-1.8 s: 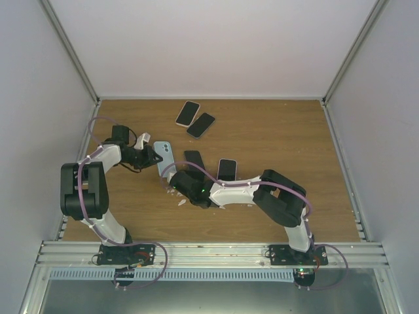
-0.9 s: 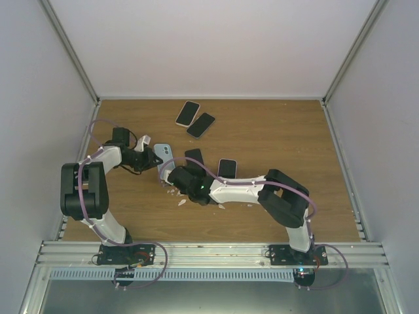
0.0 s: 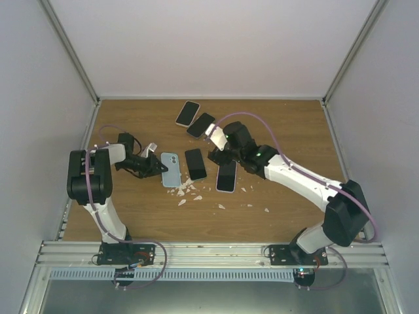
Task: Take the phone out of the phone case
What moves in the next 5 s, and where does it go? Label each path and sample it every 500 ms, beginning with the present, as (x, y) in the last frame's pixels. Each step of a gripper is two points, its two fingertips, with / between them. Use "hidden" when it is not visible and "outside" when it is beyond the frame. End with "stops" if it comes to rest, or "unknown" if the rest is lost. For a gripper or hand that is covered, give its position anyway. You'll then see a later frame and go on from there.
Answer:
light blue phone case: (171, 170) (177, 164) (184, 168) (185, 171) (185, 167) stops
black phone: (196, 164) (197, 164) (204, 167) (209, 169) stops
phone in lilac case: (227, 175) (227, 175) (227, 175) (227, 175) (227, 175) (227, 175) (227, 175) (227, 175) (227, 175) (227, 176) (225, 187)
robot's left gripper: (166, 171)/(167, 170) (173, 165)/(174, 165) (186, 168)/(187, 167) (179, 173)/(181, 172) (180, 166)/(181, 166) (178, 167)/(185, 164) (170, 167)/(184, 161) (157, 158)/(171, 153) stops
robot's right gripper: (210, 151)/(225, 130) (230, 140)/(249, 122) (233, 139)/(252, 122) (233, 140)/(252, 122) (234, 146)/(252, 128) (235, 162)/(249, 142) (231, 162)/(243, 145) (227, 160)/(237, 148) (223, 159)/(232, 151) (222, 164)/(227, 158) (223, 174)/(227, 169)

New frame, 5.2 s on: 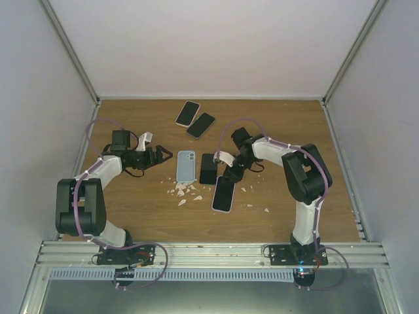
phone in lilac case: (223, 194) (222, 205) (222, 205) (222, 205) (212, 205) (202, 212) (202, 212) (202, 212) (204, 208) (206, 205) (206, 192)
robot's right gripper: (222, 183)/(225, 177) (223, 198)/(226, 185) (239, 195)/(241, 189) (235, 197)/(237, 192) (221, 198)/(223, 192) (201, 205)/(203, 189) (202, 222)/(204, 199) (204, 225)/(205, 202) (208, 216)/(210, 197) (208, 215)/(210, 197) (206, 203)/(210, 184)

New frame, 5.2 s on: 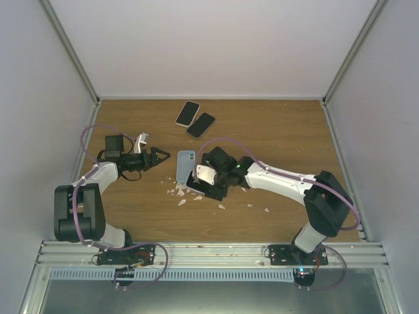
phone in lilac case: (206, 186) (200, 167) (197, 159) (196, 157) (201, 155) (214, 170) (218, 175) (218, 176) (219, 177) (215, 163) (205, 138)
robot's left gripper: (160, 160)/(169, 155) (175, 161)/(180, 159) (182, 160)/(185, 159) (183, 157)/(184, 156) (189, 149)/(190, 149) (205, 164)/(205, 166) (207, 167)/(207, 169) (207, 167)/(207, 169) (207, 163)/(207, 172) (208, 157)/(208, 158) (188, 129)/(189, 130)
robot's right gripper: (207, 195)/(211, 177) (201, 174)/(208, 156) (196, 170)/(204, 152) (195, 171)/(202, 153) (205, 156)/(214, 132) (215, 171)/(218, 155) (218, 178)/(218, 171) (218, 177)/(218, 175) (219, 178)/(219, 175) (219, 172)/(221, 161) (220, 143)/(225, 127)

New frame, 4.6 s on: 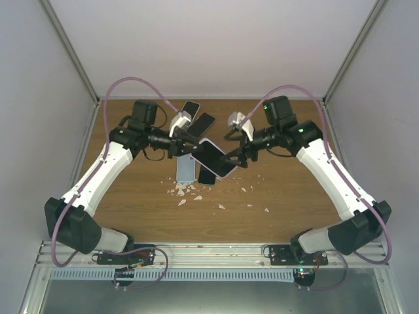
phone in lilac case: (214, 158) (205, 137) (206, 135) (210, 142) (215, 156) (212, 174) (213, 165) (208, 140) (206, 129) (206, 121) (206, 117)
robot's left gripper: (202, 146)/(202, 147) (188, 127)/(188, 128) (188, 127)/(188, 128) (188, 125)/(189, 135) (198, 141)/(199, 155) (209, 166)/(209, 175) (209, 162)/(209, 165) (197, 134)/(198, 136) (195, 123)/(195, 124) (196, 117)/(196, 117) (193, 114)/(194, 114)
robot's right gripper: (221, 160)/(225, 140) (219, 140)/(223, 127) (220, 139)/(220, 137) (223, 143)/(223, 142) (228, 157)/(228, 155) (222, 173)/(223, 170) (224, 165)/(226, 150) (225, 130)/(230, 113) (222, 132)/(219, 121) (210, 124)/(209, 118) (204, 118)/(204, 116)

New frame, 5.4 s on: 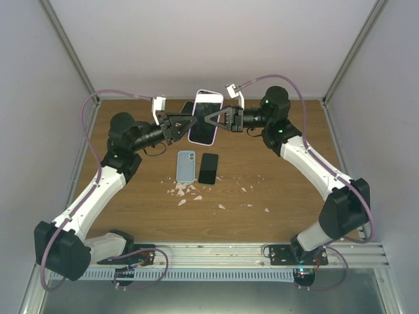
phone in lilac case: (206, 118) (223, 115) (225, 120) stops
robot's left gripper: (193, 116)/(195, 118) (194, 126)/(197, 133) (198, 132)/(200, 139) (199, 134)/(201, 139) (201, 135)/(202, 141) (203, 135)/(205, 141) (205, 136)/(206, 140) (204, 135)/(205, 138) (204, 134)/(206, 137) (204, 138)/(205, 145) (204, 137)/(205, 142)
robot's right gripper: (206, 118)/(205, 118) (223, 117)/(223, 116) (225, 122)/(225, 121) (225, 122)/(225, 121) (225, 121)/(225, 120) (225, 121)/(225, 120) (225, 121)/(225, 120) (226, 120)/(226, 119) (222, 126)/(222, 125) (225, 123)/(225, 122) (225, 123)/(225, 122)

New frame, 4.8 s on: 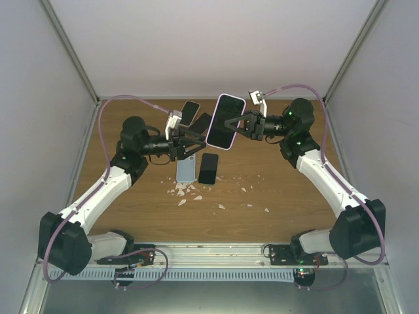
phone in lilac case: (225, 122) (225, 121) (225, 120) (225, 120) (225, 120) (225, 119) (225, 118) (220, 133) (222, 133) (224, 131) (226, 129)
robot's left gripper: (204, 138)/(205, 145) (204, 136)/(205, 141) (204, 136)/(206, 141) (204, 136)/(206, 142) (204, 137)/(206, 142) (204, 137)/(206, 140) (204, 135)/(204, 137) (200, 135)/(201, 136) (199, 137)/(201, 145) (205, 144)/(204, 156) (205, 142)/(206, 152)
robot's right gripper: (225, 123)/(225, 122) (225, 122)/(225, 121) (225, 122)/(225, 121) (225, 122)/(225, 121) (225, 123)/(224, 122) (224, 121)/(224, 121) (224, 120)/(224, 119) (219, 136)/(218, 135) (222, 135)/(221, 134) (224, 134)/(223, 132) (225, 132)/(224, 130)

